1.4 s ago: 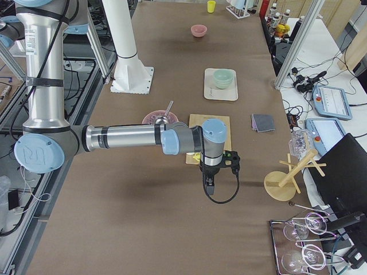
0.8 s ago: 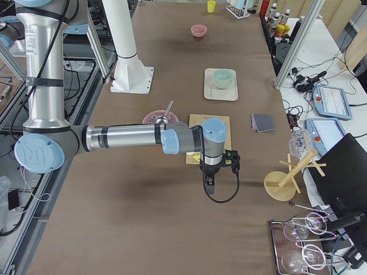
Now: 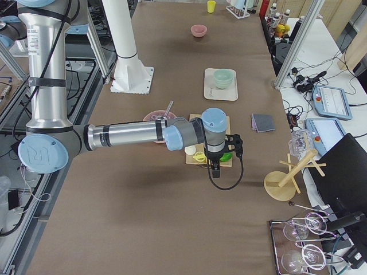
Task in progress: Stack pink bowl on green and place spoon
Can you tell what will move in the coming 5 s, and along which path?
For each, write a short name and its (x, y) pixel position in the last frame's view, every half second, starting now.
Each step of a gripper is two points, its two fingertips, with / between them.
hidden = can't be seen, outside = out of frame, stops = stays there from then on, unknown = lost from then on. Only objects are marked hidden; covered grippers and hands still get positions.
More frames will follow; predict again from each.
small pink bowl: (199, 31) (199, 31) (199, 31) (199, 31) (199, 31) (199, 31) (199, 31) (199, 31) (202, 35) (207, 40) (211, 46)
robot's left gripper: outside outside (218, 4)/(213, 7) (207, 14)/(203, 18) (199, 20)/(196, 23) (199, 23)/(197, 25) (200, 24)/(199, 26) (200, 26)/(199, 27) (200, 26)/(200, 27) (208, 28)/(208, 28) (213, 37)/(213, 37)
robot's right gripper: (213, 157)/(215, 176) (215, 150)/(221, 167) (216, 142)/(223, 157) (211, 140)/(218, 154) stops

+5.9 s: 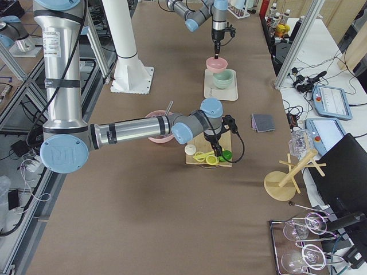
small pink bowl: (217, 65) (221, 68) (223, 71) (224, 73) stops
robot's left gripper: (214, 59)/(214, 59) (219, 62)/(219, 62) (223, 64)/(223, 64) (222, 67)/(222, 67) (220, 69)/(220, 69) (220, 69)/(220, 69) (221, 69)/(221, 69) (222, 68)/(222, 68) (221, 69)/(221, 69) (221, 69)/(222, 69) (223, 65)/(223, 69)

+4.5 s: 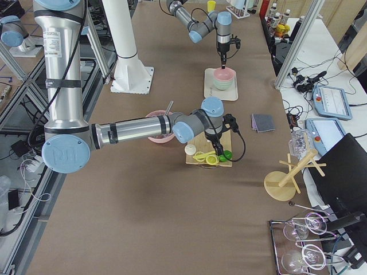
robot's left gripper: (221, 69)/(222, 69) (223, 65)/(223, 69) (225, 50)/(225, 54) (226, 29)/(225, 32) (221, 11)/(218, 14) outside/(210, 2) outside/(207, 1) stops
robot's right gripper: (210, 139)/(218, 154) (210, 139)/(218, 153) (210, 139)/(218, 153) (210, 137)/(218, 151) (212, 136)/(219, 150) (213, 133)/(221, 147) (213, 128)/(222, 139) (208, 128)/(217, 136) (210, 130)/(219, 138) (211, 131)/(218, 137) (211, 132)/(217, 138)

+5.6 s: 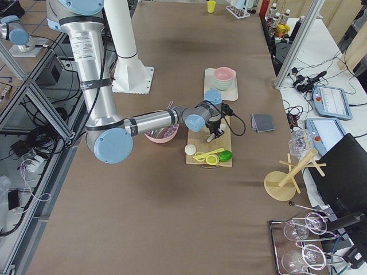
white spoon: (217, 132) (218, 132) (219, 121) (220, 102) (222, 83) (222, 76) (221, 72) (220, 73) (219, 75) stops
robot's right gripper: (212, 133)/(216, 138) (213, 134)/(215, 137) (216, 131)/(218, 133) (220, 107)/(222, 109) (215, 82)/(216, 84) (217, 68)/(217, 70) (215, 69)/(215, 71) (217, 73)/(216, 74) (216, 75)/(216, 76) (216, 75)/(217, 78) (218, 73)/(219, 79)

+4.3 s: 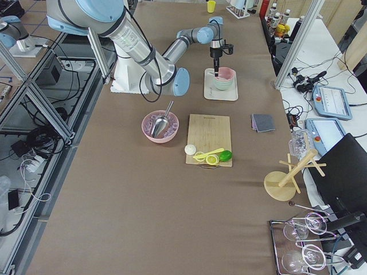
robot's left gripper: outside/(205, 1) outside/(205, 1) outside/(205, 1) outside outside stops
robot's right gripper: (216, 75)/(216, 77) (217, 73)/(218, 78) (222, 80)/(223, 88) (234, 94)/(235, 104) (240, 121)/(241, 136) (218, 160)/(217, 179) (195, 170)/(191, 190) (193, 167)/(189, 187) stops

